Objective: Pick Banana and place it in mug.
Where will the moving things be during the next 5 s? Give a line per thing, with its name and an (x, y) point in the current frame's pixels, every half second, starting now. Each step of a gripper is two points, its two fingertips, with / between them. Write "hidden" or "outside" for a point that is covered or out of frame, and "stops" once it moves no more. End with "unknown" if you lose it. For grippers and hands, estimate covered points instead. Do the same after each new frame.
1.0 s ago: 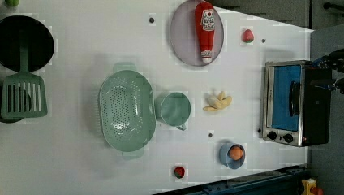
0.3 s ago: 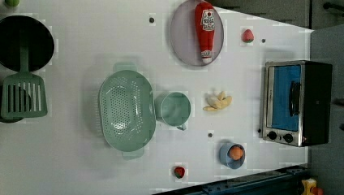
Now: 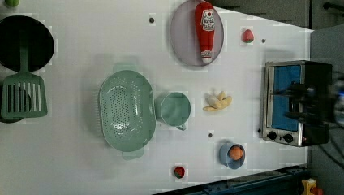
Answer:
peeled yellow toy banana: (218, 102) (218, 102) (218, 102) (220, 102) (228, 94) (246, 95) (255, 102) (259, 108) (225, 110) (192, 112) (181, 110)
black robot gripper: (273, 93)/(284, 115) (232, 109)/(246, 126) (219, 95)/(231, 111) (209, 104)/(222, 115) (219, 96)/(227, 105) (236, 98)/(245, 107) (242, 107)/(254, 116) (245, 115)/(257, 124) (213, 115)/(223, 124) (181, 114)/(189, 124) (190, 109)/(201, 124)

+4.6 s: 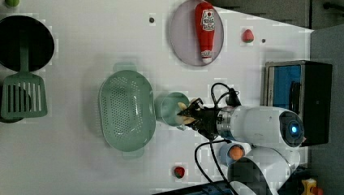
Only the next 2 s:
peeled yellow toy banana: (188, 112) (181, 110) (174, 107) stops
black robot gripper: (177, 114)/(185, 124) (192, 108)/(203, 124) (207, 102)/(221, 124) outside outside

